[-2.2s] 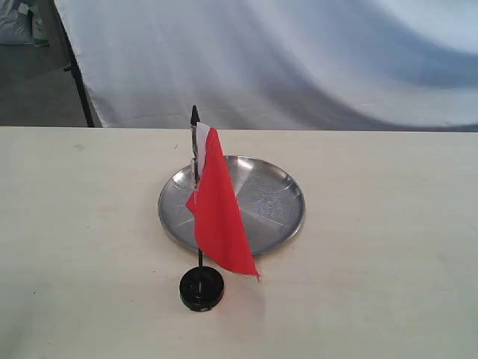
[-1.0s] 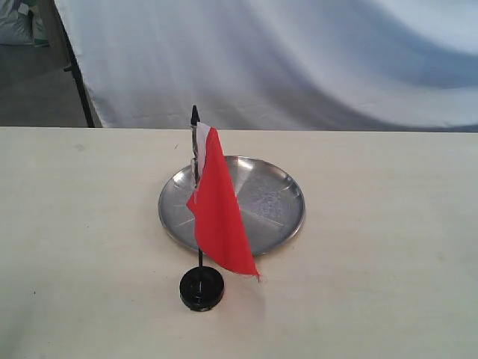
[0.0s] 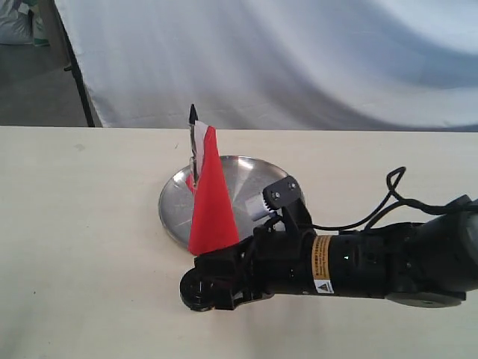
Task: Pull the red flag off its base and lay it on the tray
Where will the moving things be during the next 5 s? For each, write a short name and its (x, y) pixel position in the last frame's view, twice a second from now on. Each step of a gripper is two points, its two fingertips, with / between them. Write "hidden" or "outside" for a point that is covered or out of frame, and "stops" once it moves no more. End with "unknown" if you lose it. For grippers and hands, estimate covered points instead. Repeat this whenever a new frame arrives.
red flag on black pole: (210, 199) (208, 194) (199, 187) (198, 153) (223, 124) (252, 154) (255, 170) (258, 185) hidden hidden (258, 185)
robot's right gripper: (200, 264)/(200, 264) (191, 261)/(218, 245) (183, 229)/(206, 215) (182, 205)/(184, 204) (208, 152)/(211, 152) (210, 173)/(212, 174) (212, 193)/(237, 197) (210, 167)/(240, 165) (184, 190)/(184, 190) (183, 181)/(183, 181) (261, 172)/(262, 171)

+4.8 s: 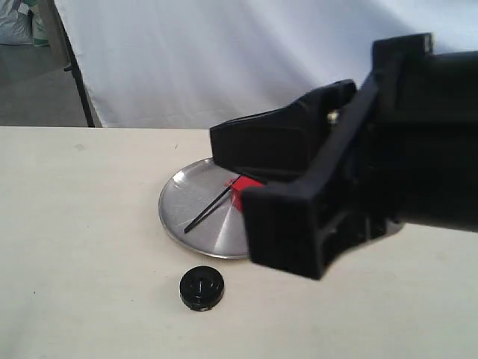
robot's right gripper: (217, 137)/(218, 137) (321, 166)/(322, 166) outside outside outside outside outside stops

